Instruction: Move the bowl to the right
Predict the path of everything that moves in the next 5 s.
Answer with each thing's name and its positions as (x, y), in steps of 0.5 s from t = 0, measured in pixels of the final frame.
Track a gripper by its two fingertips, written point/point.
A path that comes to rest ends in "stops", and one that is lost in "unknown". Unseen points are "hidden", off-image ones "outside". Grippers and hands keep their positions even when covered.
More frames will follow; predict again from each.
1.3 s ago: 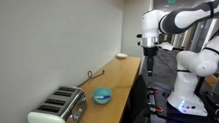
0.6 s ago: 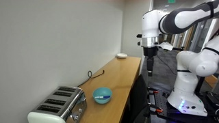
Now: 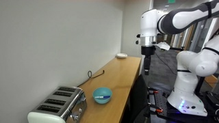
teal bowl: (102, 95) (102, 95) (102, 95) (102, 95) (102, 95) (102, 95) (102, 95) (103, 96) (103, 93) (106, 88) (111, 85)
blue and white marker: (103, 97) (103, 97) (103, 97) (103, 97) (103, 97) (103, 97) (103, 97) (103, 97) (103, 95) (107, 90) (111, 86)
gripper: (148, 70)/(147, 74) (134, 70)/(132, 75) (122, 77)/(118, 83) (117, 83)/(110, 87) (115, 87)/(107, 91) (111, 90)/(107, 92) (113, 90)/(108, 92) (112, 92)/(110, 93) (111, 90)/(110, 90) (114, 84)/(114, 84) (120, 83)/(119, 83)

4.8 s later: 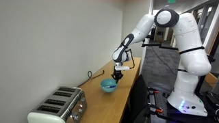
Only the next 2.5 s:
teal bowl: (109, 85) (115, 84) stops
blue and white marker: (109, 87) (115, 85) stops
gripper: (117, 83)/(117, 83) (123, 83)/(123, 83) (123, 83)/(122, 83) (125, 81)/(120, 81) (128, 76)/(120, 77) (128, 70)/(121, 72)

